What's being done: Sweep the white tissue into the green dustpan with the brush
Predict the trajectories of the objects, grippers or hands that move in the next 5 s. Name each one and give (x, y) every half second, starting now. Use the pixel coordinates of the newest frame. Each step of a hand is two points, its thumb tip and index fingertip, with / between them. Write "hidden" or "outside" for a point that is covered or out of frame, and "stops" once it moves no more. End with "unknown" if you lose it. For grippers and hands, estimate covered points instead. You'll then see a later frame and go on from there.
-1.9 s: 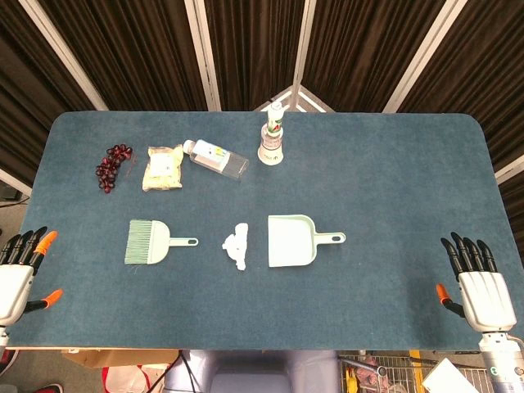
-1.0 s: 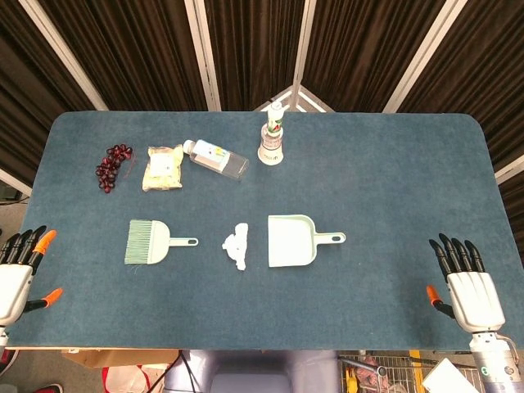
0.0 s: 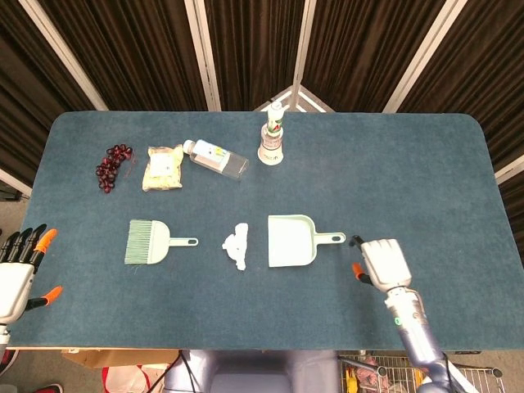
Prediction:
left robot hand: (61, 287)/(56, 230) (64, 287)/(59, 230) (66, 286)/(61, 229) (66, 285)/(62, 228) (66, 285)/(62, 228) (71, 281)/(72, 224) (100, 270)/(107, 228) (136, 262)/(142, 235) (162, 260)/(169, 233) (171, 255)/(176, 231) (175, 251)/(180, 230)
right robot hand: (355, 264)/(351, 242) (329, 253)/(327, 233) (327, 249)/(326, 228) (327, 247)/(327, 228) (327, 246)/(327, 227) (326, 244)/(326, 225) (325, 242)/(325, 224) (323, 242)/(322, 223) (324, 241)/(323, 223) stops

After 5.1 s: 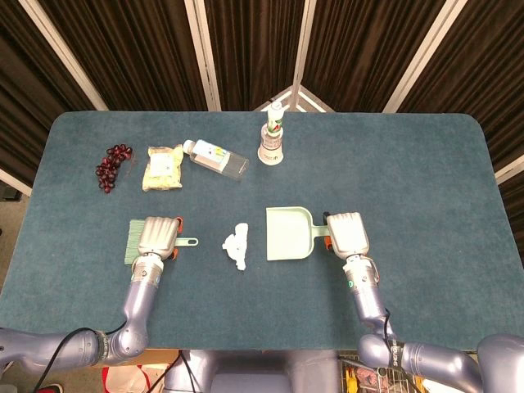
green hand brush: (156, 242) (156, 242) (155, 242) (155, 242) (165, 238) (173, 234) (173, 231) (177, 232) (189, 239) (209, 243) (211, 249)
left robot hand: (176, 251)/(180, 230) (183, 251)/(187, 236) (181, 252)/(185, 237) (181, 252)/(184, 238) (187, 247)/(189, 234) (187, 243)/(189, 230) (181, 239)/(184, 226) (181, 239)/(183, 226) (193, 243)/(193, 229) (210, 246)/(209, 233) (214, 251)/(213, 237)
right robot hand: (327, 237)/(326, 219) (327, 237)/(326, 219) (326, 237)/(325, 219) (329, 237)/(328, 219) (328, 237)/(326, 219) (327, 236)/(326, 218) (323, 236)/(322, 217) (322, 234)/(320, 216) (322, 232)/(320, 213) (324, 231)/(323, 212) (331, 228)/(326, 209)

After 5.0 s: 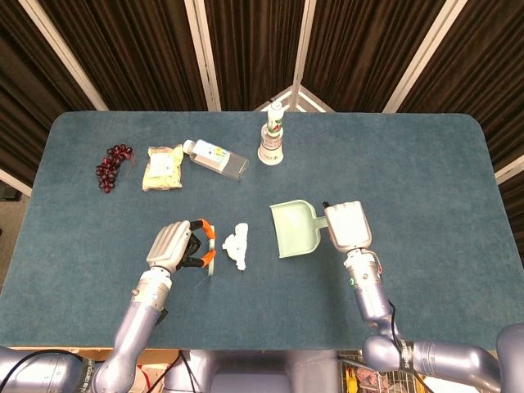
green dustpan: (302, 227) (318, 232) (323, 238) (337, 237) (337, 239) (332, 242) (324, 249) (315, 253) (305, 250) stops
green hand brush: (211, 249) (215, 247) (216, 249) (221, 251) (244, 246) (258, 242) (259, 242) (258, 243) (260, 243) (272, 241) (275, 234)
long twisted white tissue: (241, 246) (241, 246) (241, 246) (241, 246) (250, 246) (263, 250) (263, 250) (263, 251) (264, 251) (272, 252) (270, 257)
crumpled white tissue wad: (232, 246) (232, 246) (232, 246) (232, 246) hidden hidden hidden (264, 246) (266, 247) (275, 248) (279, 250)
left robot hand: (214, 251)/(213, 237) (216, 250)/(215, 237) (219, 252)/(219, 238) (235, 247)/(233, 233) (256, 248)/(256, 234) (267, 244)/(268, 231) (268, 244)/(268, 231) (267, 246)/(267, 233) (269, 246)/(268, 233) (281, 246)/(280, 233) (281, 241)/(281, 227)
right robot hand: (331, 228)/(326, 209) (344, 234)/(342, 214) (347, 240)/(345, 219) (363, 239)/(359, 219) (364, 240)/(360, 220) (359, 243)/(355, 222) (352, 249)/(347, 229) (345, 252)/(338, 231) (335, 249)/(329, 227) stops

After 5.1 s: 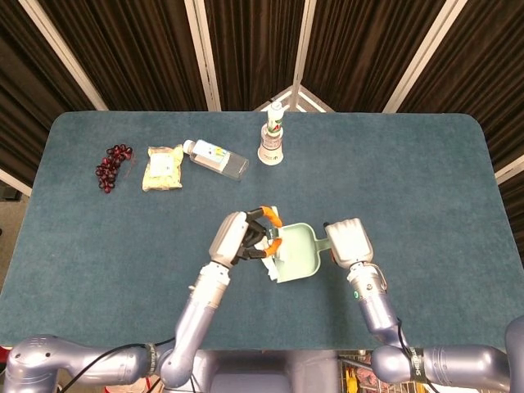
green hand brush: (275, 232) (261, 243) (268, 251) (279, 242) (258, 237) (257, 244) (276, 247) (288, 243) (287, 234) (275, 229) (267, 241)
crumpled white tissue wad: (279, 251) (276, 251) (279, 252) (279, 252) (277, 251) (279, 252) (286, 257) (289, 260) stops
left robot hand: (280, 240)/(280, 225) (265, 251)/(266, 237) (275, 255)/(276, 242) (283, 252)/(283, 238) (264, 246)/(266, 233) (264, 249)/(264, 236) (283, 252)/(283, 239) (292, 252)/(291, 238) (289, 246)/(289, 231) (277, 242)/(276, 226) (272, 251)/(273, 237)

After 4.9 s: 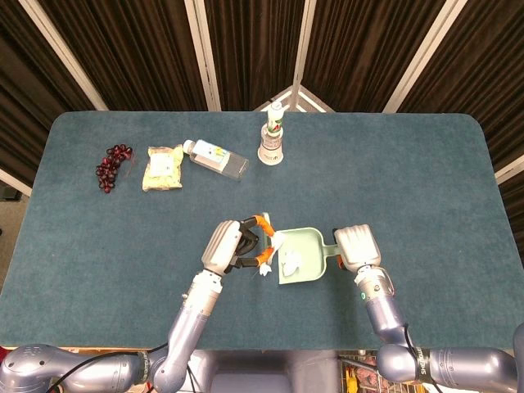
green hand brush: (268, 238) (266, 252) (267, 244) (267, 246) (277, 253) (284, 252) (290, 252) (288, 245) (263, 232) (222, 228) (213, 241)
crumpled white tissue wad: (292, 262) (289, 263) (288, 263) (286, 265) (287, 266) (288, 264) (294, 262) (302, 260) stops
left robot hand: (272, 249)/(272, 235) (274, 259)/(275, 246) (273, 251)/(274, 238) (274, 253)/(274, 240) (284, 260)/(284, 247) (291, 262)/(292, 249) (295, 263)/(296, 250) (291, 257)/(292, 244) (267, 245)/(269, 231) (226, 246)/(230, 229) (188, 257)/(198, 217)
right robot hand: (339, 256)/(335, 234) (337, 256)/(332, 234) (336, 257)/(331, 235) (334, 258)/(329, 236) (334, 258)/(329, 236) (334, 256)/(329, 234) (337, 254)/(331, 228) (341, 255)/(331, 214) (352, 248)/(343, 206) (361, 247)/(352, 205) (367, 251)/(358, 208)

